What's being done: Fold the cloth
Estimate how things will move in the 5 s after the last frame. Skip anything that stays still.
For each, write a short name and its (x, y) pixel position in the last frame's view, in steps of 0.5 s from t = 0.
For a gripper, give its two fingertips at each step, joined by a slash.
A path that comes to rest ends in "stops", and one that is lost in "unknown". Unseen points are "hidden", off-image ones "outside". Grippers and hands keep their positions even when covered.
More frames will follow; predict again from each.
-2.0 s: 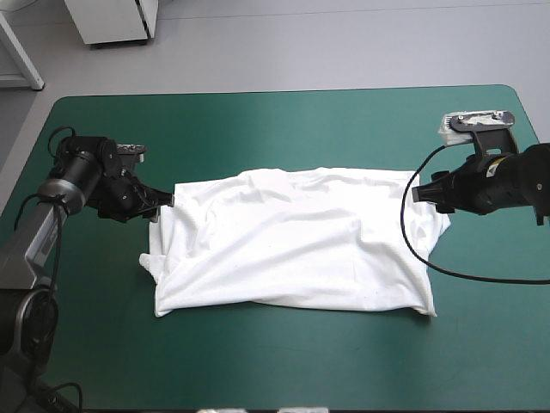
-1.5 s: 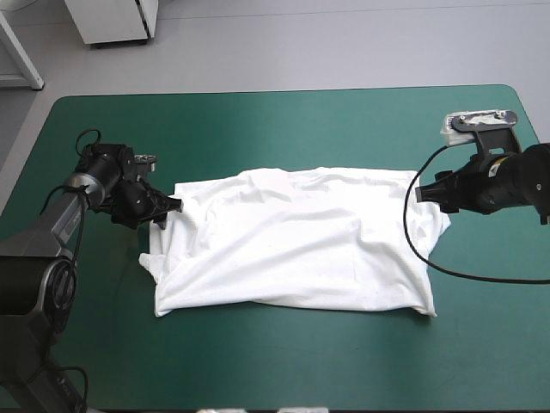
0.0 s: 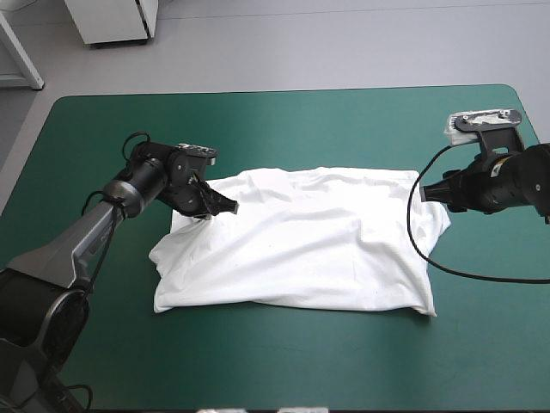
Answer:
left gripper: (209, 218)/(205, 218) (232, 232)/(225, 231) (245, 224)/(217, 218) (224, 215)/(198, 210) (168, 207)/(142, 206) (154, 211)/(127, 211) stops
right gripper: (449, 210)/(444, 176) (449, 210)/(444, 176) (449, 210)/(444, 176) (442, 207)/(439, 178) (455, 197)/(482, 202) (440, 207)/(465, 213) (431, 215)/(453, 219) (413, 202)/(425, 204) (390, 197)/(399, 197) (359, 204)/(375, 205) (335, 206)/(360, 205)

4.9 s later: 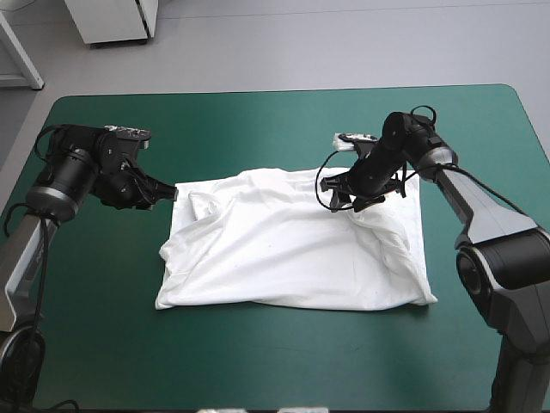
white cloth shirt: (297, 240) (297, 240) (297, 240) (297, 240) (298, 240) (298, 240) (298, 239) (298, 236) (298, 216) (298, 195) (297, 191)
left gripper: (150, 209)/(123, 209) (143, 212)/(117, 213) (160, 261)/(132, 264) (168, 288)/(143, 289) (174, 309)/(156, 309) (174, 311)/(169, 311) (174, 309)/(169, 308) (174, 299)/(169, 298) (177, 249)/(172, 247) (184, 184)/(179, 183) (197, 174)/(191, 173)
right gripper: (333, 211)/(356, 212) (366, 185)/(382, 184) (393, 231)/(408, 233) (400, 234)/(413, 238) (407, 240)/(419, 245) (412, 262)/(425, 265) (414, 290)/(428, 291) (416, 291)/(424, 291) (415, 251)/(420, 251) (409, 190)/(414, 191) (396, 172)/(402, 173)

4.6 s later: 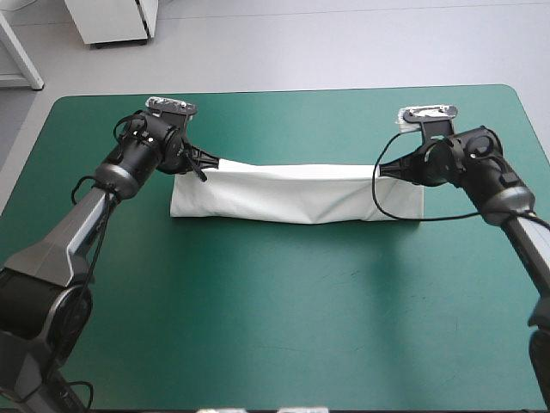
white cloth shirt: (297, 192) (297, 191) (297, 191) (297, 190) (298, 189) (299, 188) (299, 188) (299, 188) (299, 188) (297, 185) (295, 171)
left gripper: (186, 173)/(180, 172) (199, 174)/(194, 173) (206, 173)/(197, 172) (213, 160)/(188, 158) (251, 163)/(226, 161) (300, 195)/(285, 192) (302, 206)/(295, 206) stops
right gripper: (407, 179)/(412, 181) (394, 170)/(399, 171) (387, 175)/(396, 177) (385, 157)/(409, 159) (401, 151)/(421, 153) (422, 143)/(443, 146) (445, 145)/(470, 151) (422, 174)/(447, 181) (401, 199)/(424, 208) (384, 192)/(400, 192) (373, 157)/(381, 155)

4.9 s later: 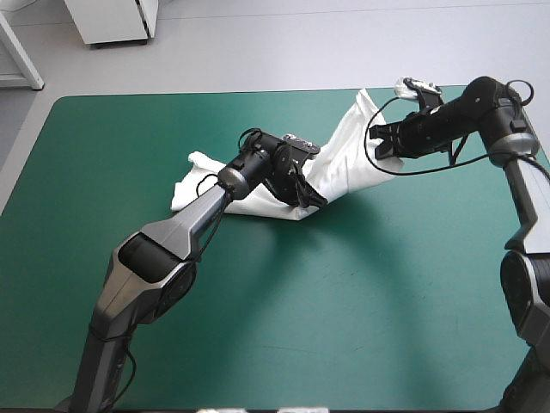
white cloth shirt: (297, 171) (286, 167) (270, 167) (250, 174) (239, 183) (238, 185) (238, 188) (237, 189) (237, 189) (237, 189) (305, 184)
left gripper: (302, 206)/(295, 206) (282, 208)/(274, 207) (222, 246)/(215, 245) (173, 284)/(169, 283) (169, 292)/(165, 291) (173, 291)/(169, 290) (177, 290)/(173, 290) (179, 289)/(175, 288) (180, 286)/(176, 285) stops
right gripper: (376, 157)/(385, 156) (353, 153)/(360, 151) (321, 146)/(330, 145) (265, 157)/(274, 157) (231, 171)/(240, 171) (245, 165)/(256, 165) (259, 158)/(272, 158) (269, 165)/(282, 164) (276, 183)/(287, 181) (282, 202)/(291, 198) (354, 201)/(361, 197)

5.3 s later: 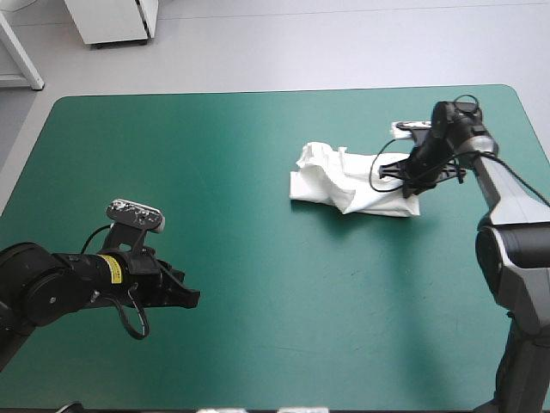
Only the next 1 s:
white cloth shirt: (354, 181) (446, 192) (460, 194)
right gripper: (405, 197)/(410, 194) (503, 212)/(508, 208) (516, 217)/(523, 213)

